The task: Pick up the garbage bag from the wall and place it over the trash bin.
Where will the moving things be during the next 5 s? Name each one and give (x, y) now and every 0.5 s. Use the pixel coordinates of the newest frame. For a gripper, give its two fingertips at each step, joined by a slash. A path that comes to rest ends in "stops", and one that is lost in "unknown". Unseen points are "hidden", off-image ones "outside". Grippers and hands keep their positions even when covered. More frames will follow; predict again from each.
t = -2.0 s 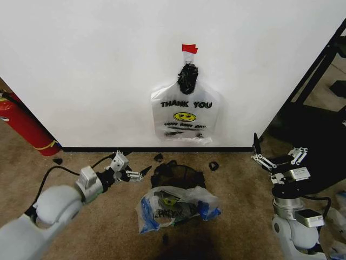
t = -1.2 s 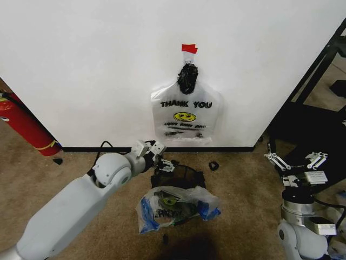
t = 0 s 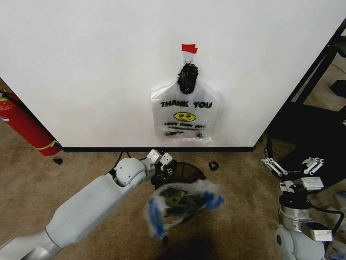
clear plastic bag with blue handles: (181, 205) (191, 195) (192, 195) (200, 207) (202, 196) (201, 191) (200, 187) (199, 187) (199, 187) (198, 187) (195, 184)
red and black trash bin: (179, 192) (172, 185) (174, 196) (182, 201) (184, 192) (183, 188) (182, 185) stops
robot's left gripper: (172, 165)/(175, 168) (158, 168)/(158, 168) (152, 186)/(152, 185) (161, 190)/(162, 190) (167, 177)/(168, 177) (163, 175)/(164, 175) (160, 158)/(171, 160) (181, 155)/(202, 166) (197, 160)/(214, 173) (193, 162)/(199, 167) (182, 165)/(182, 165)
robot's right gripper: (306, 137)/(271, 139) (302, 137)/(268, 140) (293, 135)/(259, 139) (293, 135)/(259, 140) (292, 137)/(258, 141) (291, 137)/(258, 142) (290, 137)/(257, 142) (292, 145)/(261, 149) (277, 154)/(249, 158) (271, 154)/(244, 158) (253, 158)/(229, 164)

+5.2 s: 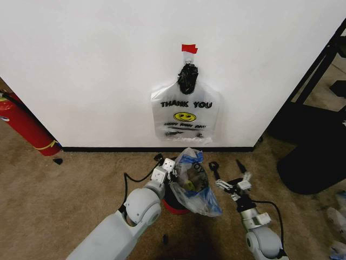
red and black trash bin: (182, 185) (182, 185) (182, 185) (182, 185) (186, 183) (194, 178) (201, 173) (201, 170) (196, 169) (194, 170) (193, 173)
robot's left gripper: (176, 164)/(176, 164) (165, 171)/(165, 171) (164, 173)/(165, 173) (165, 173)/(165, 173) (166, 177)/(166, 177) (162, 175)/(162, 175) (156, 172)/(156, 172) (158, 166)/(168, 171) (155, 158)/(175, 171) (161, 158)/(176, 167) (167, 159)/(170, 160)
robot's right gripper: (239, 161)/(218, 167) (208, 162)/(193, 170) (198, 165)/(187, 174) (200, 169)/(193, 173) (201, 177)/(200, 177) (208, 167)/(208, 167) (222, 161)/(222, 161) (222, 160)/(222, 160) (215, 157)/(215, 157) (213, 158)/(213, 158) (210, 161)/(209, 161)

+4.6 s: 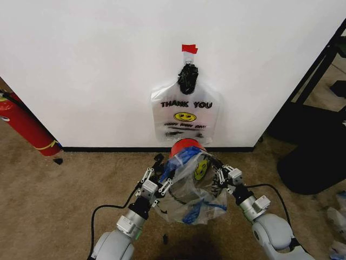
clear plastic bag with blue handles: (191, 185) (191, 187) (194, 186) (193, 181) (189, 177) (184, 176) (181, 174) (184, 171) (188, 168) stops
red and black trash bin: (194, 171) (192, 173) (190, 173) (191, 171) (192, 168) (188, 165) (184, 162) (188, 163) (192, 163) (192, 165) (191, 167)
robot's left gripper: (163, 159)/(175, 166) (167, 160)/(167, 160) (162, 164)/(162, 164) (162, 165)/(166, 167) (137, 151)/(154, 156) (172, 181)/(190, 198) (179, 190)/(188, 199) (184, 194)/(185, 195) (179, 199)/(179, 199) (165, 197)/(165, 197) (157, 192)/(157, 192)
robot's right gripper: (212, 159)/(212, 159) (211, 161)/(210, 161) (213, 164)/(213, 164) (217, 159)/(217, 159) (215, 162)/(215, 162) (211, 159)/(211, 159) (207, 157)/(207, 157) (206, 156)/(206, 156) (216, 157)/(216, 157) (218, 167)/(218, 167) (213, 168)/(213, 168)

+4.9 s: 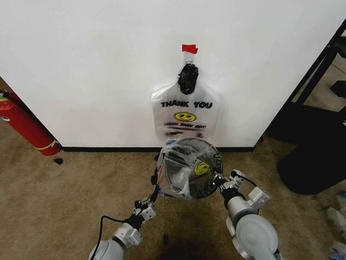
clear plastic bag with blue handles: (189, 168) (189, 165) (190, 161) (184, 166) (174, 172) (165, 179) (157, 187) (154, 190) (154, 188) (155, 186) (152, 191)
red and black trash bin: (191, 167) (192, 164) (192, 161) (186, 166) (175, 173) (167, 178) (160, 185) (157, 187) (157, 186) (157, 185) (155, 190)
robot's left gripper: (157, 191)/(157, 191) (158, 191)/(159, 192) (155, 193)/(160, 206) (154, 170)/(171, 176) (169, 176)/(174, 177) (166, 178)/(166, 178) (157, 176)/(157, 176) (155, 175)/(156, 175) (156, 171)/(156, 171) (167, 174)/(167, 174) (153, 166)/(153, 166)
robot's right gripper: (214, 169)/(214, 169) (209, 169)/(209, 169) (213, 164)/(213, 164) (206, 161)/(206, 161) (198, 163)/(197, 163) (190, 167)/(190, 167) (183, 175)/(182, 175) (179, 178)/(179, 178) (174, 181)/(174, 181) (181, 175)/(181, 175) (178, 180)/(178, 180)

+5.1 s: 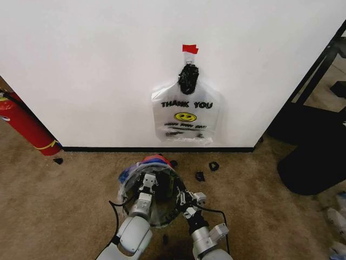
clear plastic bag with blue handles: (151, 192) (150, 195) (156, 191) (162, 188) (168, 184) (174, 189) (178, 192) (178, 183) (181, 186) (176, 190) (169, 204)
red and black trash bin: (154, 191) (152, 194) (159, 190) (166, 187) (173, 184) (177, 188) (181, 191) (180, 183) (183, 186) (181, 187) (172, 201)
robot's left gripper: (152, 167)/(152, 167) (154, 165)/(154, 165) (156, 166)/(156, 166) (166, 173)/(167, 173) (173, 182)/(173, 182) (175, 186)/(175, 186) (177, 190)/(177, 190) (180, 189)/(180, 189) (180, 185)/(180, 185) (183, 199)/(184, 199) (188, 200)/(188, 200)
robot's right gripper: (177, 180)/(177, 180) (171, 187)/(171, 187) (174, 189)/(174, 189) (180, 178)/(180, 178) (186, 172)/(186, 172) (196, 178)/(196, 178) (200, 184)/(200, 184) (200, 172)/(200, 172) (203, 169)/(203, 169) (195, 174)/(195, 174) (184, 182)/(184, 182)

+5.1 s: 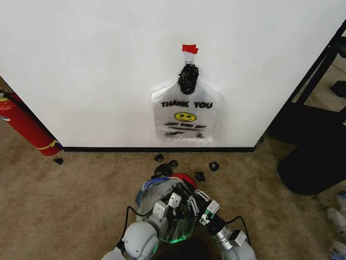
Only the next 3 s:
clear plastic bag with blue handles: (167, 208) (168, 211) (169, 206) (180, 185) (185, 177) stops
red and black trash bin: (170, 205) (170, 207) (170, 205) (180, 186) (184, 176) stops
robot's left gripper: (187, 199)/(187, 199) (185, 198)/(185, 198) (186, 193)/(186, 193) (202, 175)/(202, 175) (193, 152)/(193, 153) (115, 129)/(130, 131) (95, 134)/(125, 136)
robot's right gripper: (183, 183)/(183, 183) (187, 181)/(187, 181) (192, 174)/(192, 174) (216, 165)/(216, 165) (218, 162)/(218, 162) (261, 157)/(261, 157) (266, 163)/(266, 163)

